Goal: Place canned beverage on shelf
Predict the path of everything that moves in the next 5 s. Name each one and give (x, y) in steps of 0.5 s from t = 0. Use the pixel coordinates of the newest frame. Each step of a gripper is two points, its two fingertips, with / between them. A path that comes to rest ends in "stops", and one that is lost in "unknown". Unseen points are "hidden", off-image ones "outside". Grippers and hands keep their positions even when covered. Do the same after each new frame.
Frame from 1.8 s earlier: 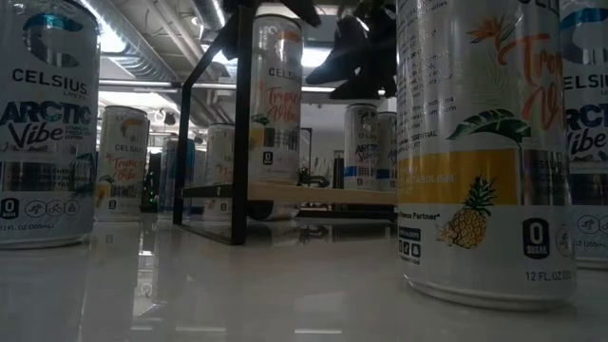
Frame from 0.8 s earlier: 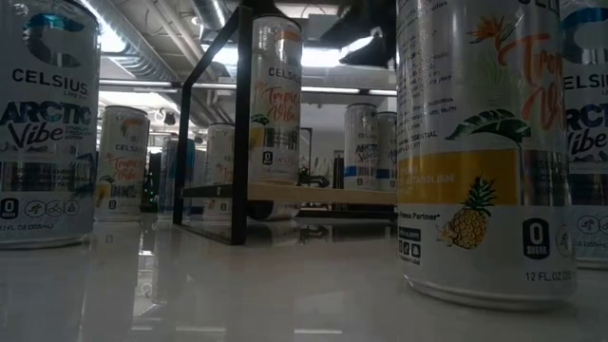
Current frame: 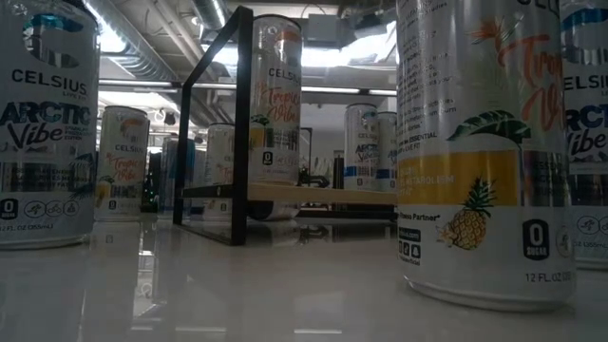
robot's right gripper: outside outside outside outside outside outside outside outside outside outside outside/(479, 2)

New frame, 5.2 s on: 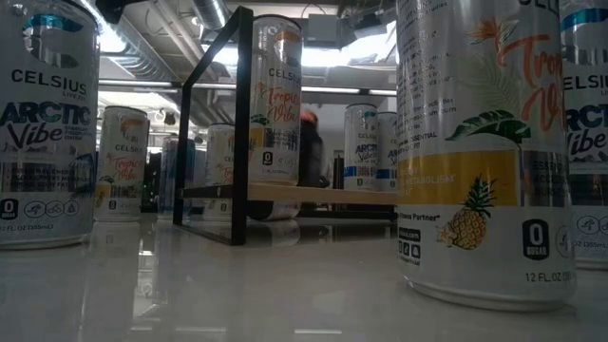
white and blue Celsius Arctic Vibe can: (597, 131) (597, 131) (597, 131) hidden hidden hidden (388, 65) (374, 96) (366, 117) (358, 122) (356, 124)
robot's left gripper: outside outside outside outside outside outside outside outside (204, 4)/outside (221, 6)/outside (232, 10)/outside
robot's right gripper: outside/(481, 11) outside/(496, 40) (584, 13)/(498, 74) (563, 28)/(507, 67) outside outside outside/(363, 18) (369, 45)/(348, 60) (363, 76)/(339, 90) (353, 78)/(329, 92) (355, 81)/(328, 96)

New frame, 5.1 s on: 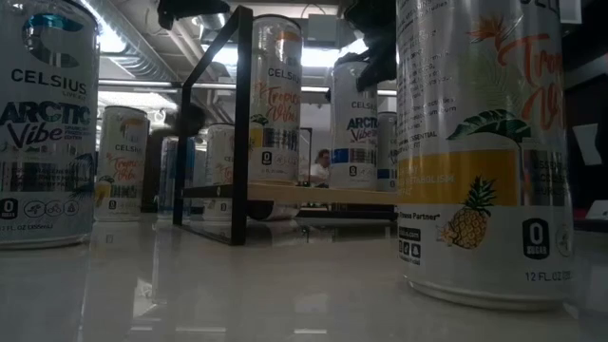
robot's left gripper: (232, 9)/outside outside outside outside outside outside outside (353, 32)/(374, 7) (344, 52)/(365, 32) (353, 89)/(375, 76) (354, 91)/(376, 78)
robot's right gripper: (356, 81)/(327, 96) (359, 64)/(329, 80) (403, 18)/(367, 40) outside/(430, 16) outside/(457, 17) (501, 18)/(454, 39) (502, 35)/(454, 54) stops

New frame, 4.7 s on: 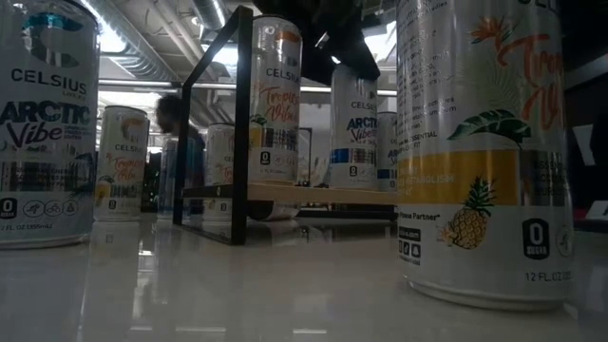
white and blue Celsius Arctic Vibe can: (354, 125) (354, 125) (354, 125) (343, 135) (333, 142) stops
robot's left gripper: (354, 91)/(376, 78) (354, 91)/(375, 78) (356, 90)/(372, 81) (343, 105)/(359, 99) (332, 112)/(348, 108) (330, 112)/(348, 109) (330, 112)/(349, 108) (330, 112)/(349, 108) (330, 112)/(350, 108) (328, 112)/(354, 106) (324, 92)/(349, 83)

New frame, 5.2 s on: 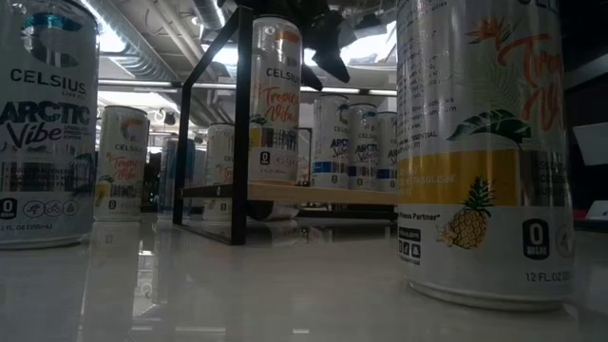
robot's left gripper: (323, 88)/(347, 80) (318, 62)/(341, 56) (274, 89)/(301, 80) (257, 121)/(285, 114) (248, 130)/(277, 125) (239, 133)/(269, 129) (238, 151)/(267, 148) (240, 159)/(269, 157) (235, 163)/(264, 163) (241, 163)/(261, 162) (251, 151)/(269, 149)

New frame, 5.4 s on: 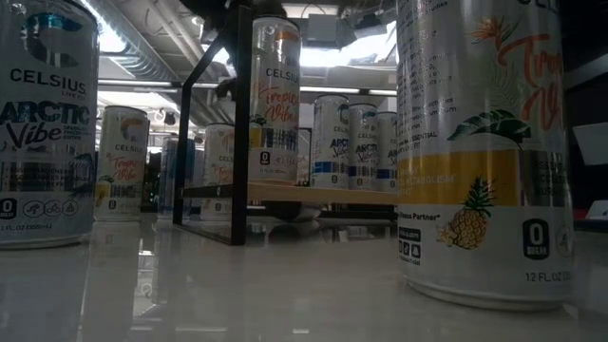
blue Red Bull can: hidden hidden (323, 54) (340, 34) (348, 61) (354, 88) (358, 114) (361, 135) stops
robot's left gripper: (264, 120)/(281, 117) (282, 71)/(299, 65) (308, 37)/(325, 26) (321, 14)/outside (329, 42)/(353, 25) (335, 72)/(361, 58) (343, 109)/(370, 100) (342, 113)/(374, 103) (345, 113)/(379, 100) stops
robot's right gripper: (503, 37)/(455, 56) (503, 37)/(455, 56) (503, 37)/(455, 56) (503, 37)/(455, 56) (502, 37)/(454, 56) (496, 51)/(449, 69) (493, 54)/(447, 73) stops

